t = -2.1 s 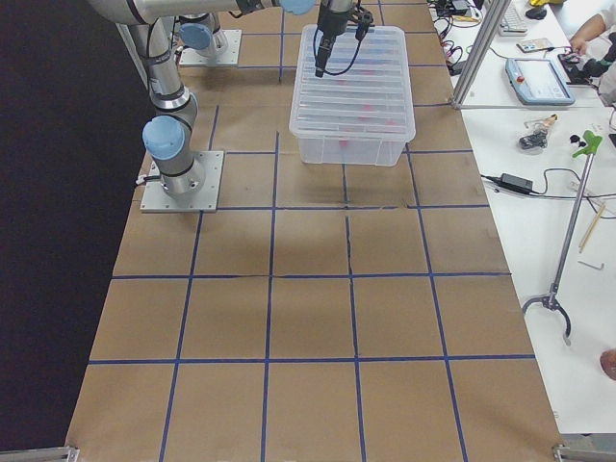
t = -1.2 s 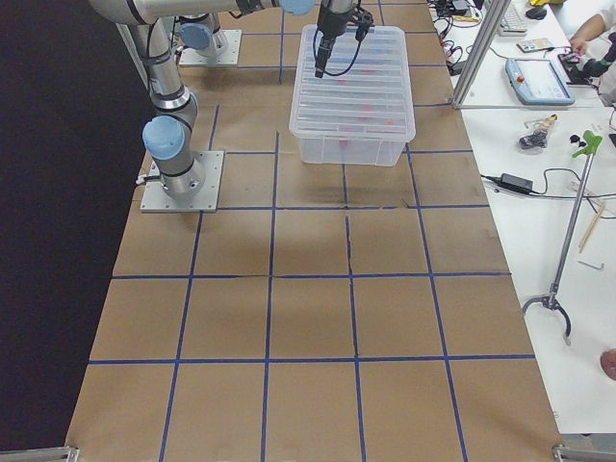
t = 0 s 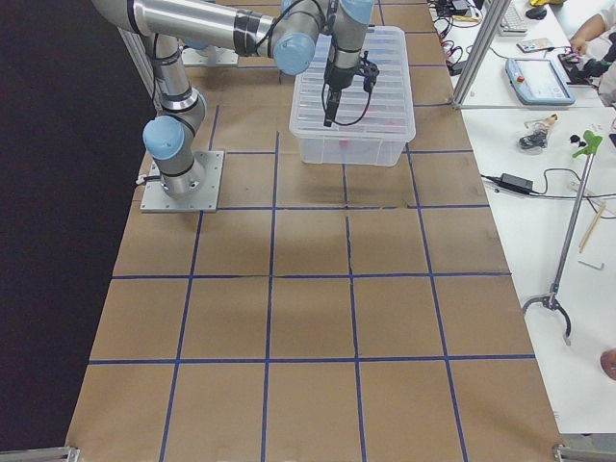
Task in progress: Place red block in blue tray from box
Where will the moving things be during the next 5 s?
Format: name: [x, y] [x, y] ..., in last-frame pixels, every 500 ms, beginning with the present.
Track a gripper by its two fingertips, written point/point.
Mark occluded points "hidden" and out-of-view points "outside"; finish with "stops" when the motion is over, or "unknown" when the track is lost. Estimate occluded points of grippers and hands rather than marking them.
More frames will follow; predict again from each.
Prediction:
clear plastic box lid: [352, 80] [352, 80] [353, 83] [354, 85] [354, 99] [353, 109] [354, 115] [354, 120] stops
robot's left gripper: outside outside outside outside outside outside [346, 5]/[323, 4] [353, 33]/[331, 32] [355, 54]/[334, 51] [355, 66]/[335, 63] [354, 73]/[335, 70]
robot's right gripper: [330, 104]/[327, 123] [328, 125]/[325, 145] [325, 131]/[322, 151] [328, 139]/[327, 160] [327, 157]/[328, 179] [323, 173]/[325, 196] [324, 182]/[325, 204] [334, 167]/[334, 188] [337, 113]/[333, 135] [335, 70]/[329, 90] [332, 61]/[325, 80]

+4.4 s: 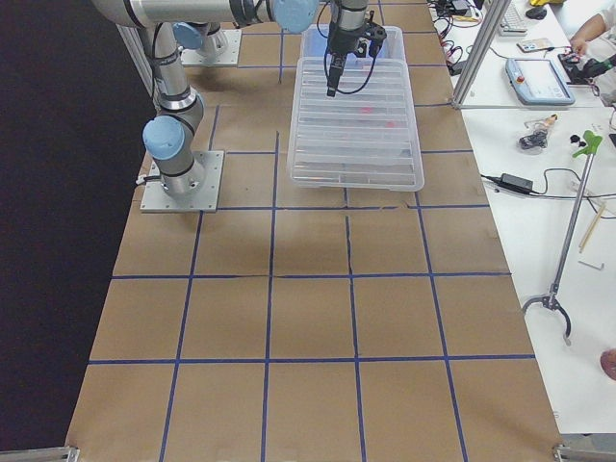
robot's left gripper: [355, 65]/[334, 62] [355, 73]/[335, 70] [349, 77]/[337, 75] [348, 76]/[341, 74] [356, 59]/[348, 58] [356, 30]/[348, 30] [349, 16]/[341, 15] [345, 21]/[338, 21] [343, 34]/[336, 34] [341, 40]/[334, 39] [349, 29]/[331, 28]
robot's right gripper: [336, 73]/[330, 92] [332, 61]/[325, 80] [331, 62]/[324, 80] [330, 62]/[324, 81] [330, 63]/[323, 81] [332, 68]/[327, 87] [337, 108]/[334, 130] [341, 177]/[339, 202] [335, 202]/[332, 228] [332, 196]/[328, 221] [331, 185]/[327, 210]

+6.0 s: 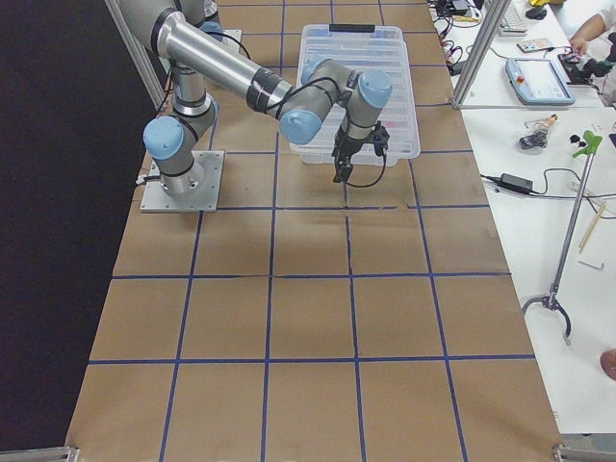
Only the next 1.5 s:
clear plastic box lid: [355, 94] [355, 82] stops
robot's right gripper: [335, 155]/[336, 179] [337, 140]/[339, 163] [340, 123]/[342, 146] [339, 84]/[337, 104]

